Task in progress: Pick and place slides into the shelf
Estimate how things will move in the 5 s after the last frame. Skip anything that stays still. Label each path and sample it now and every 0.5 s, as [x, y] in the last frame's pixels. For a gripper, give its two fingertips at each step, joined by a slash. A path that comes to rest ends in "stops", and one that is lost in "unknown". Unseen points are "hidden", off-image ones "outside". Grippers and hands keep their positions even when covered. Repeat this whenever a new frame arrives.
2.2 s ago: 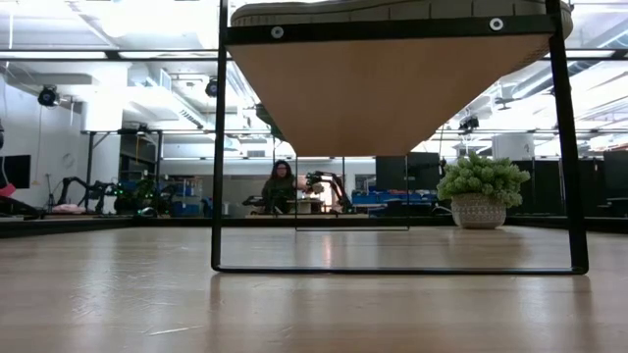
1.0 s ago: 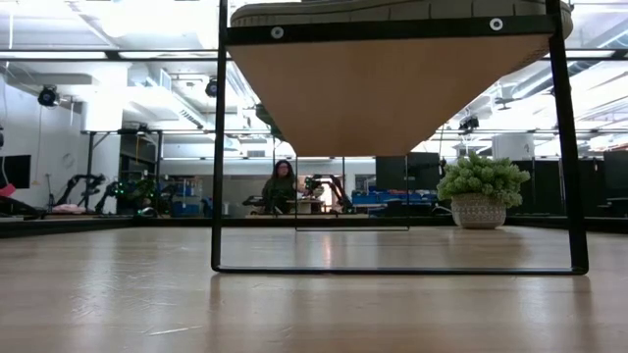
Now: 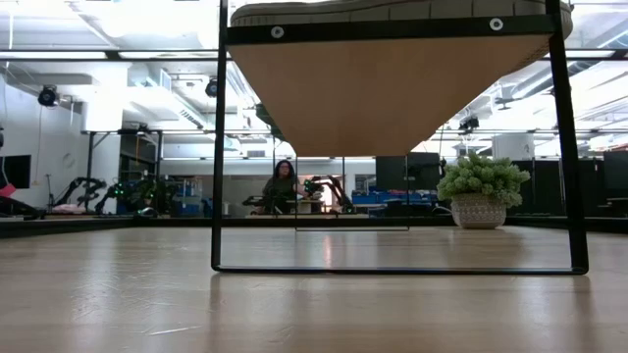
wooden shelf with black metal frame: [381, 106] [381, 106] [381, 106] [381, 106] [381, 106] [382, 104] [386, 99] [388, 97] stops
beige slide: [402, 20] [402, 20] [402, 20] [402, 20] [402, 20] [404, 17] [411, 11] [416, 10] [420, 8] stops

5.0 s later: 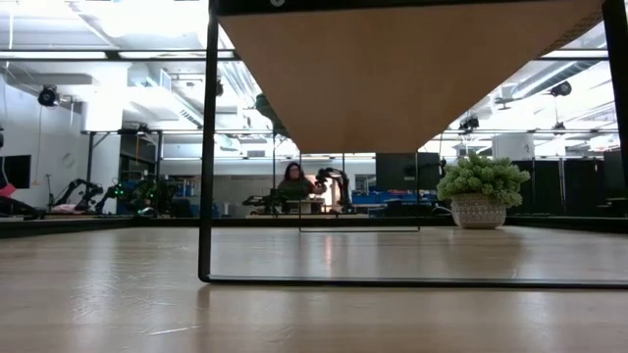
wooden shelf with black metal frame: [391, 94] [391, 94] [391, 94] [391, 94] [385, 94] [364, 93] [350, 93] [329, 93] [316, 93] stops
beige slide: [422, 8] [422, 8] [422, 8] [421, 8] [413, 8] [389, 8] [371, 8] [352, 8] [343, 8] stops
beige slide: hidden hidden hidden hidden hidden hidden hidden hidden [411, 14] [415, 15] [422, 24]
green slide: [354, 92] [354, 92] [354, 92] [354, 92] [353, 92] [349, 91] [344, 90] [341, 89] hidden hidden [339, 87]
right gripper: outside outside outside [512, 8]/[500, 22] [488, 21]/[477, 34] [456, 27]/[446, 41] [430, 27]/[422, 41] [418, 30]/[413, 41] [413, 25]/[409, 35] [418, 16]/[414, 25] [432, 14]/[428, 24]

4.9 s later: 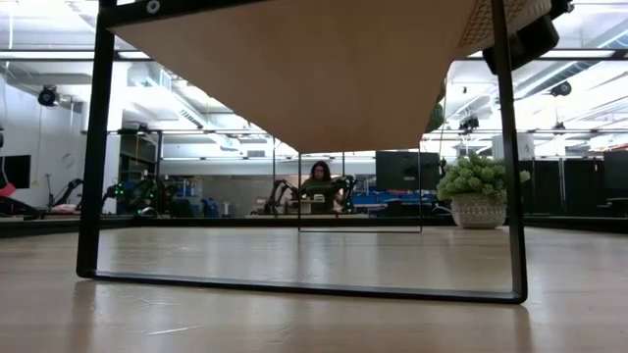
wooden shelf with black metal frame: [315, 93] [315, 93] [315, 93] [315, 93] [315, 93] [311, 93] [290, 93] [285, 93] stops
beige slide: [341, 8] [341, 8] [341, 8] [341, 8] [341, 8] [338, 8] [318, 7] [313, 7] stops
beige slide: [422, 22] [424, 32] [424, 32] [424, 32] [424, 32] [421, 31] [404, 21] stops
right gripper: [430, 16]/[426, 25] [442, 8]/[438, 18] [469, 5]/[462, 16] [492, 5]/[482, 17] [501, 6]/[491, 19] [500, 6]/[490, 19] [487, 4]/[479, 15] [482, 3]/[475, 13] [479, 2]/[472, 12] [465, 2]/[458, 12] [454, 2]/[446, 12]

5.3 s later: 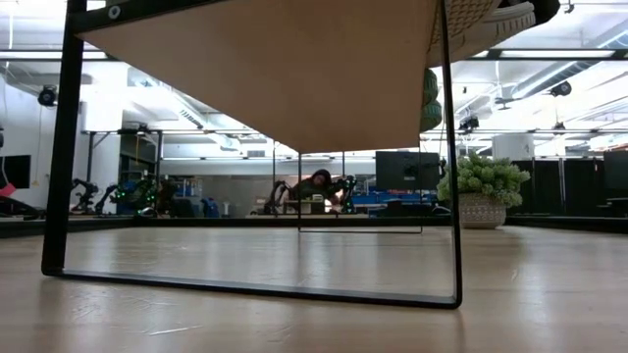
wooden shelf with black metal frame: [285, 93] [285, 93] [285, 93] [285, 93] [278, 93] [248, 92] [232, 92] [229, 92] [214, 91] [205, 91] [204, 91]
beige slide: [312, 7] [312, 7] [312, 7] [312, 7] [304, 7] [264, 6] [244, 6] [240, 6] [220, 5] [209, 5] [208, 5]
beige slide: [400, 24] [400, 24] [389, 21] [377, 18] [361, 14] [323, 13] [324, 15] [330, 18] [321, 20] [315, 19] [314, 19]
green slide: [349, 108] [349, 108] [349, 108] [349, 108] [349, 108] [344, 106] [342, 105] [341, 105] [338, 103] stops
green slide: [329, 82] [329, 82] [329, 82] [329, 82] [326, 81] [310, 76] [304, 75] [304, 75] [298, 75] stops
right gripper: [451, 2]/[444, 12] [449, 4]/[442, 14] [442, 3]/[434, 12] [434, 2]/[426, 10] [423, 1]/[415, 9] [401, 1]/[393, 9] [411, 2]/[403, 10] [417, 3]/[409, 11] [413, 5]/[405, 15] outside outside

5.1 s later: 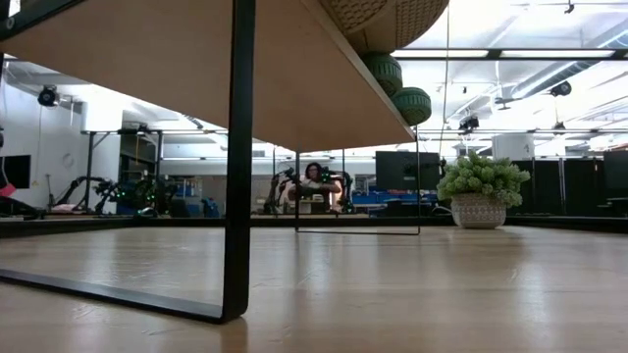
right gripper: outside outside outside outside outside outside outside outside outside [446, 18]/[446, 26] [477, 28]/[477, 36]

